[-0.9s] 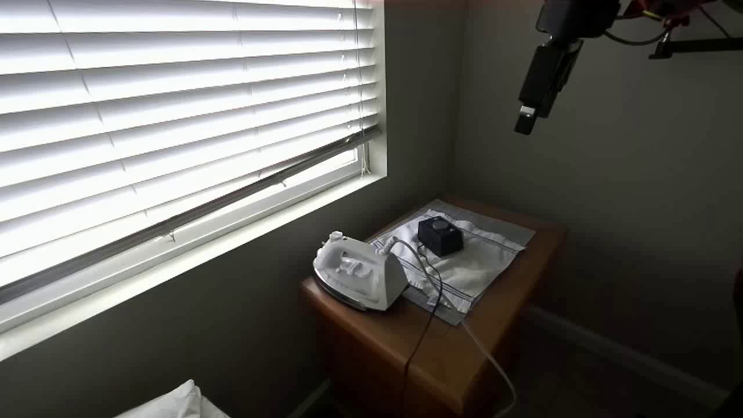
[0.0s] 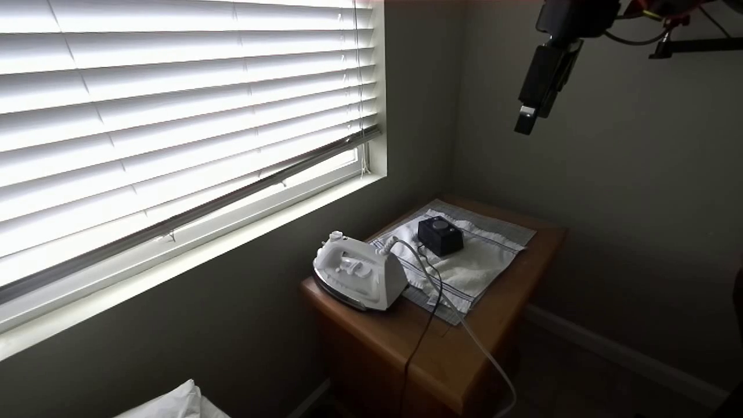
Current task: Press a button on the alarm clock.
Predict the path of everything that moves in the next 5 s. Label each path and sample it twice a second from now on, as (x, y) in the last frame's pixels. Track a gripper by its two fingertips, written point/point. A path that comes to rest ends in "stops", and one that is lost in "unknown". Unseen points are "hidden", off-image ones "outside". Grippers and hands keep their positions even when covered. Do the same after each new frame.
gripper: (539, 116)/(522, 132) (526, 111)/(508, 125) (491, 126)/(467, 135) (458, 162)/(445, 164) (440, 182)/(439, 182) (439, 182)/(439, 182) (440, 183)/(439, 183) (447, 193)/(447, 193) (445, 204)/(445, 204) (442, 206)/(442, 206) (439, 210)/(439, 210)

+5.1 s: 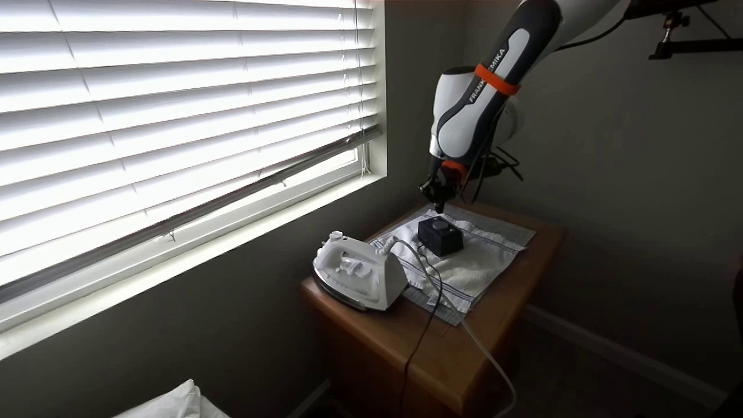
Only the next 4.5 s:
gripper: (439, 211)/(439, 211) (439, 216)/(438, 216) (438, 216)/(438, 216) (438, 217)/(438, 217) (440, 216)/(440, 216) (440, 216)/(439, 216) (442, 188)/(441, 188) (458, 174)/(449, 176) (520, 151)/(503, 156) unknown

